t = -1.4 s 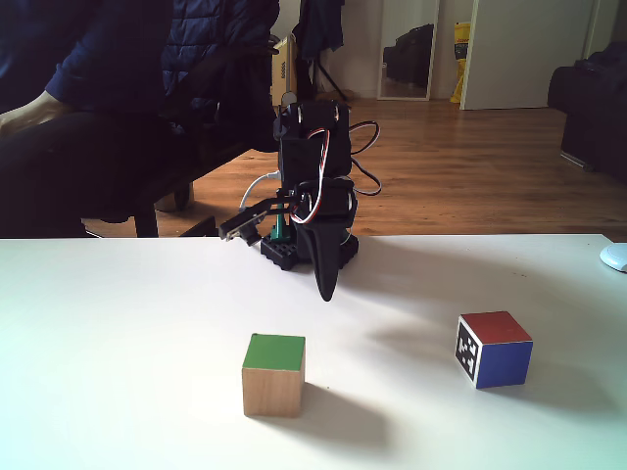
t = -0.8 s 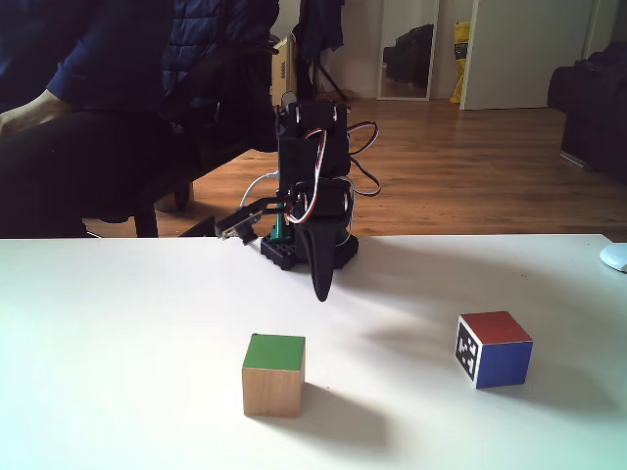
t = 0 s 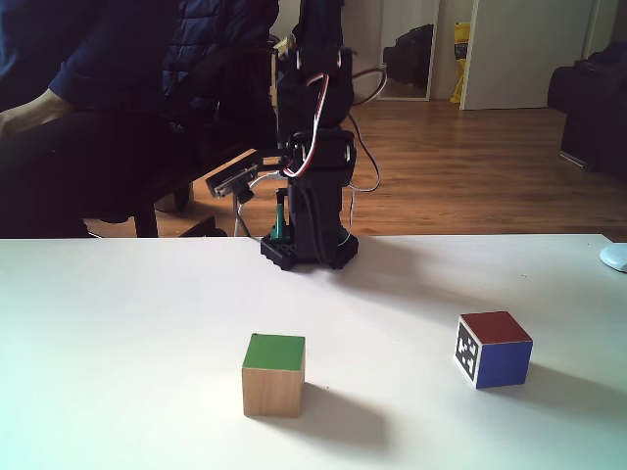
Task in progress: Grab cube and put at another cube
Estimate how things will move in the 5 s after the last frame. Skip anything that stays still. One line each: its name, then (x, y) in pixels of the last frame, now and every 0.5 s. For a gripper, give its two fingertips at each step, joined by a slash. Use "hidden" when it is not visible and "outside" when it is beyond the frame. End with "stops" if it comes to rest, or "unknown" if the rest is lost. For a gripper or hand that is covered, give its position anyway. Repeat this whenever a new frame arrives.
wooden cube with green top: (274, 375) (274, 375) (274, 375) (274, 375) (274, 374) (271, 372) (323, 302) (394, 256) (443, 260) (482, 286) (501, 297)
gripper: (325, 266)/(328, 265) (324, 275)/(328, 290) (292, 304)/(285, 336) (281, 331)/(273, 374) (280, 357)/(268, 406) (273, 364)/(262, 395) (318, 299)/(317, 322) (389, 242)/(402, 258) (440, 250)/(460, 269) (477, 275)/(499, 298) (494, 287)/(517, 312)

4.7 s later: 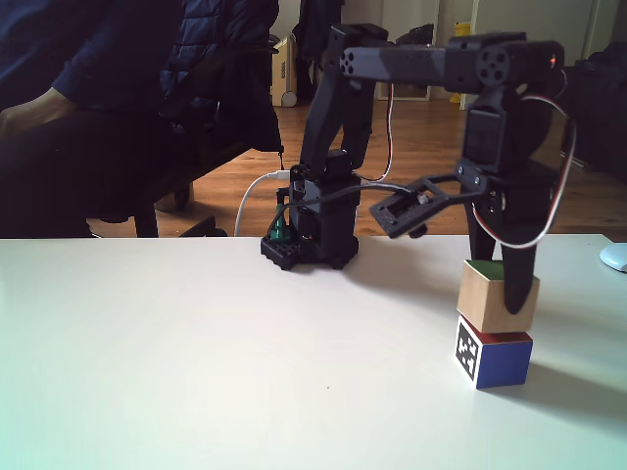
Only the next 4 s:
wooden cube with green top: (498, 296) (503, 298) (508, 301) stops
gripper: (487, 284)/(510, 308) (496, 286)/(519, 311) (498, 288)/(521, 315) (488, 281)/(521, 325) (493, 222)/(538, 245) (389, 166)/(391, 159) (344, 210)/(344, 210) (313, 276)/(313, 276) (315, 300)/(315, 300)

